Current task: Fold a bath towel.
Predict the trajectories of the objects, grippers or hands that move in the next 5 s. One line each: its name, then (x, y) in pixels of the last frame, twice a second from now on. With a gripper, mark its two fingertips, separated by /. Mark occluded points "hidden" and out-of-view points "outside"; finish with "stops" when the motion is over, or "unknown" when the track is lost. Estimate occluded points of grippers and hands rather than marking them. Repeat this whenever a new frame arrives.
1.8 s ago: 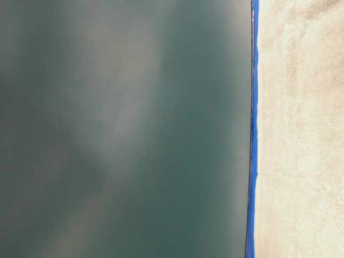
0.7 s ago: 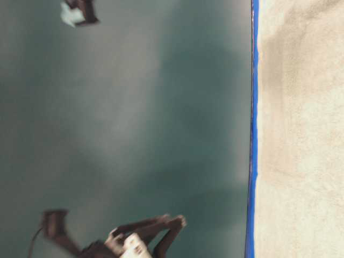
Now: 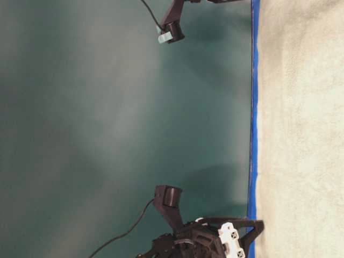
cream bath towel: (301, 130) (301, 130) (292, 131) (288, 131) (306, 129) (329, 122) (340, 109) (342, 104) stops
left gripper: (263, 224)/(248, 219) (263, 224)/(256, 220) (241, 229)/(238, 225) (218, 234)/(216, 231) outside outside outside outside outside outside outside

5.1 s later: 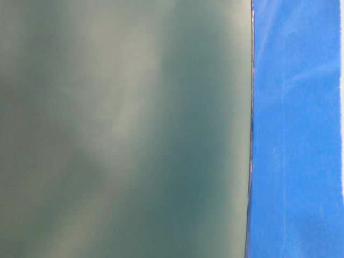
cream bath towel: (342, 102) (342, 102) (310, 176) (247, 126) (201, 141) (176, 133) (172, 129) (264, 124) (289, 119) (299, 113) (304, 110)
right gripper: outside outside outside outside (107, 19)/(110, 15) outside outside (202, 63)/(203, 58) outside outside outside

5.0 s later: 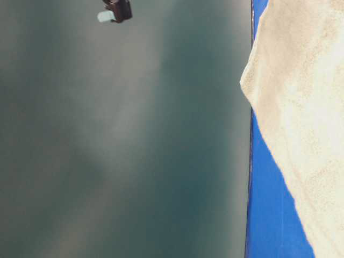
cream bath towel: (304, 110) (304, 110) (304, 110) (304, 110) (303, 117) (308, 149) (311, 152) stops
right gripper: outside outside outside outside (284, 9)/(282, 4) outside outside outside outside (309, 56)/(310, 50) (314, 51)/(315, 45)

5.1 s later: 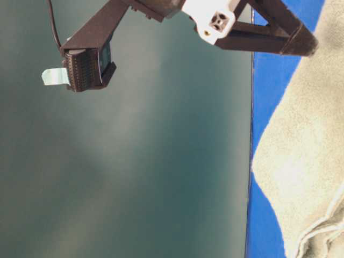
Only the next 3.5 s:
cream bath towel: (309, 153) (309, 153) (301, 147) (289, 135) (299, 133) stops
left gripper: outside outside outside (253, 85)/(233, 70) (284, 43)/(258, 31) (282, 63)/(242, 41) (182, 144)/(155, 129) (80, 249)/(74, 241)
right gripper: (314, 50)/(316, 44) (317, 47)/(318, 41) (317, 27)/(317, 21) outside outside outside outside (130, 3)/(126, 1)

